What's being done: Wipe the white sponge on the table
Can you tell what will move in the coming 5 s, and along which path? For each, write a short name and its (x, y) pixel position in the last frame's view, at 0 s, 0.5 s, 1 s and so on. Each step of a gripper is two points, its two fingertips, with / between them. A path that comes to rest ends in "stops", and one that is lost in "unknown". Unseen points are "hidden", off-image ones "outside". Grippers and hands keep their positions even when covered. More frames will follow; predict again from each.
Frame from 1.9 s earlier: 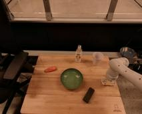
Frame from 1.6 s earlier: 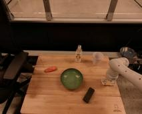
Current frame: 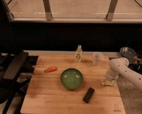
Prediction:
white sponge: (109, 83) (109, 83) (109, 83) (109, 83) (109, 83) (109, 83) (109, 83) (107, 83) (104, 80) (101, 81) (98, 80)
robot's right gripper: (106, 84)/(106, 83) (106, 84)/(106, 83) (106, 84)/(106, 83) (106, 84)/(106, 83) (106, 84)/(106, 83) (106, 84)/(106, 83) (106, 84)/(106, 83) (105, 84)/(105, 83) (103, 80)/(102, 79) (99, 81)/(98, 80) (95, 83)/(94, 82)

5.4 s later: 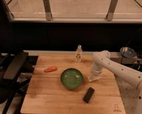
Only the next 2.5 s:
white sponge: (95, 78) (94, 71) (104, 71) (109, 78) (107, 80) (100, 81)
robot's right gripper: (93, 79)/(92, 79) (93, 72)/(92, 71) (102, 72)/(101, 71) (110, 79)/(109, 78) (105, 84)/(104, 83) (98, 82)/(98, 81)

